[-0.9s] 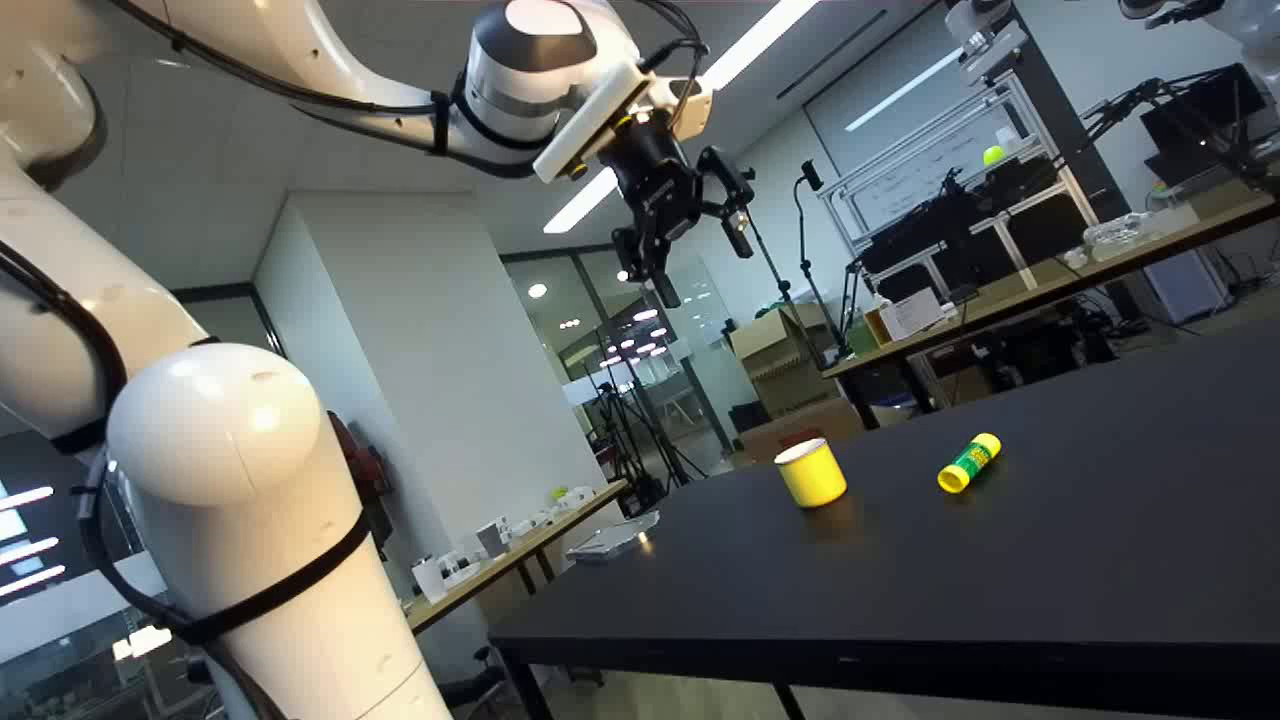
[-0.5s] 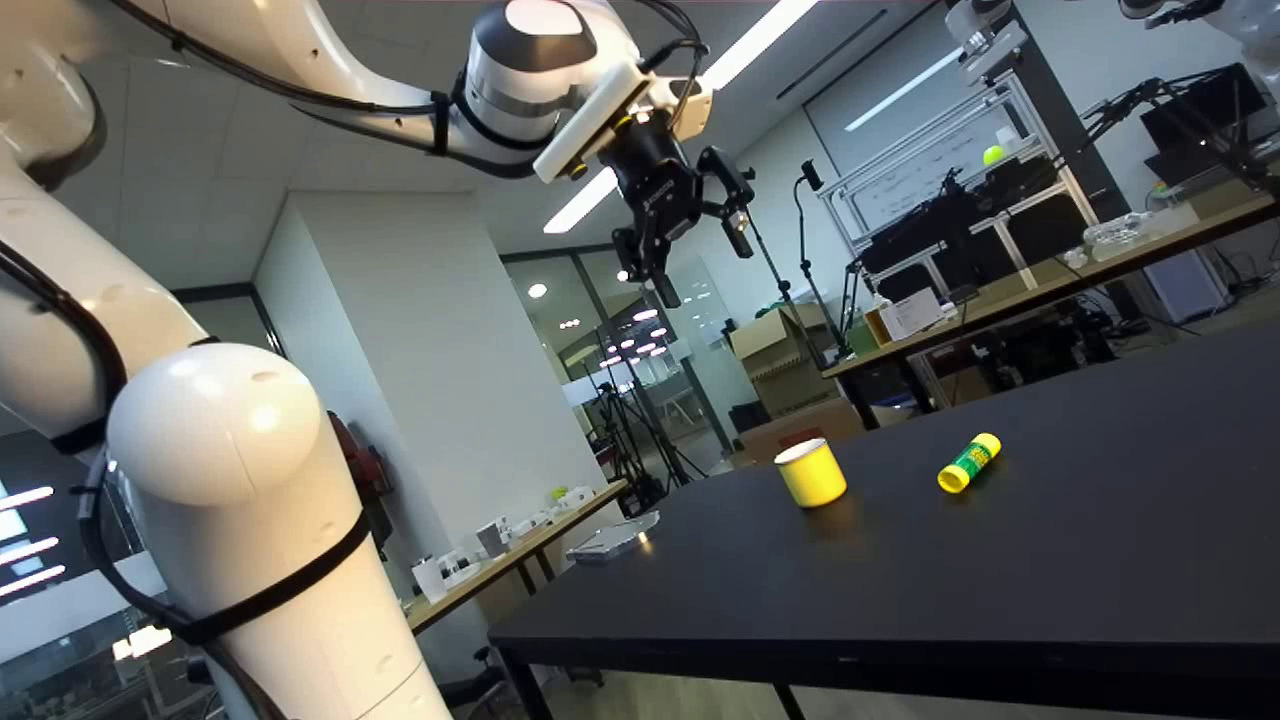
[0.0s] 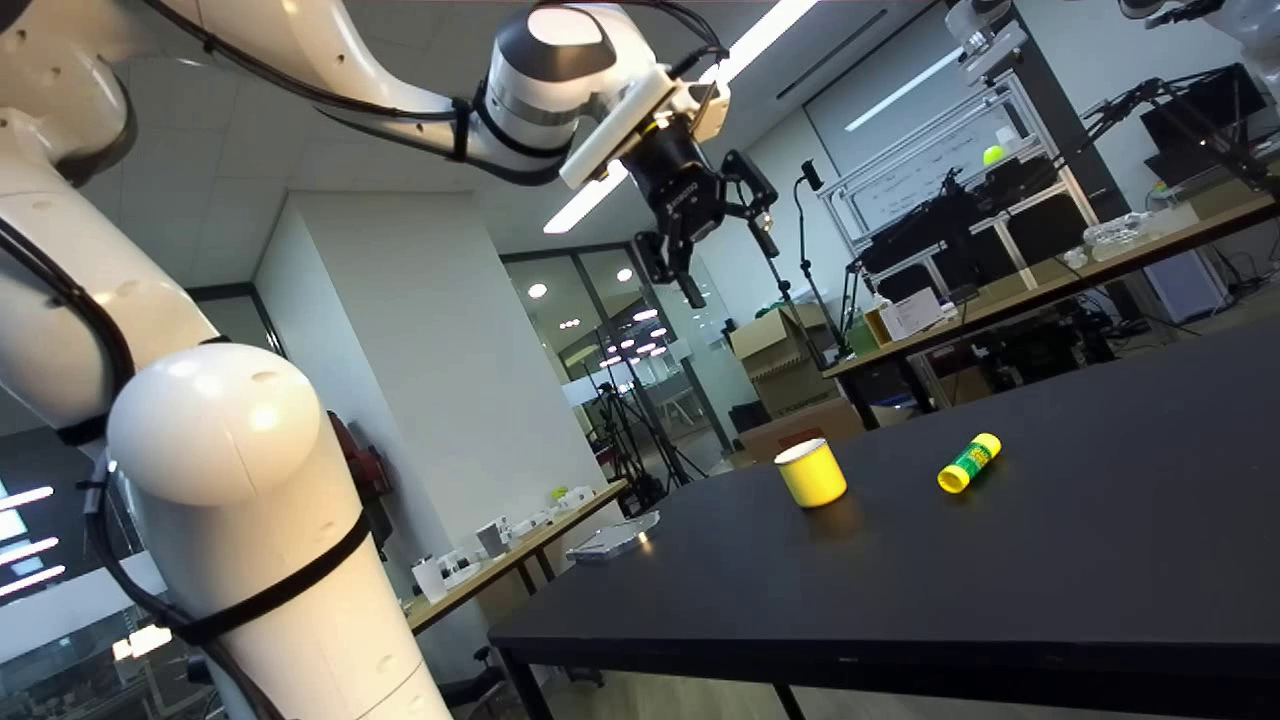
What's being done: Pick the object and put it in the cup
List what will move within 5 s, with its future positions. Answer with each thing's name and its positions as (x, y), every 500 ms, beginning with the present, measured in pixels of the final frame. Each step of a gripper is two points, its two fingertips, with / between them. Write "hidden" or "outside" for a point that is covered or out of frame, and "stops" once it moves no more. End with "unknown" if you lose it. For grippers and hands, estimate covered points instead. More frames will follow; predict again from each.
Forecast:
yellow and green glue stick: (970, 462) (970, 462) (970, 462) (970, 462) (970, 462) (970, 462) (970, 462) (934, 453) (874, 438) (814, 423) (776, 409)
gripper: (771, 255)/(703, 303) (871, 272)/(803, 312) (932, 293)/(870, 323) (991, 338)/(928, 361) (993, 344)/(929, 366) (1018, 411)/(948, 424) (995, 460)/(930, 465) (957, 488)/(928, 489) (868, 481)/(852, 482) (782, 443)/(771, 441) (738, 401)/(732, 397)

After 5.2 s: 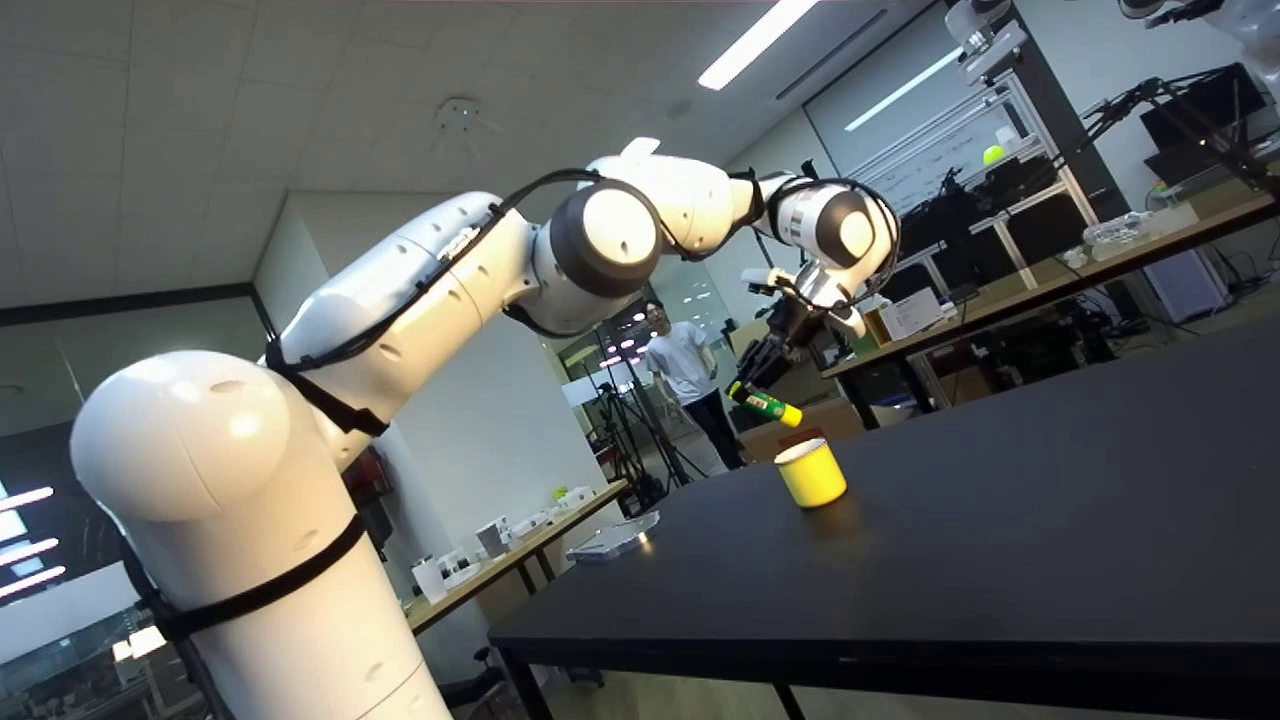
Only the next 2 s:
yellow and green glue stick: (766, 404) (769, 435) (780, 456) (790, 464) (800, 472)
gripper: (736, 404)/(731, 399) (737, 434)/(733, 427) (752, 456)/(747, 447) (762, 451)/(747, 434) (755, 372)/(726, 359)

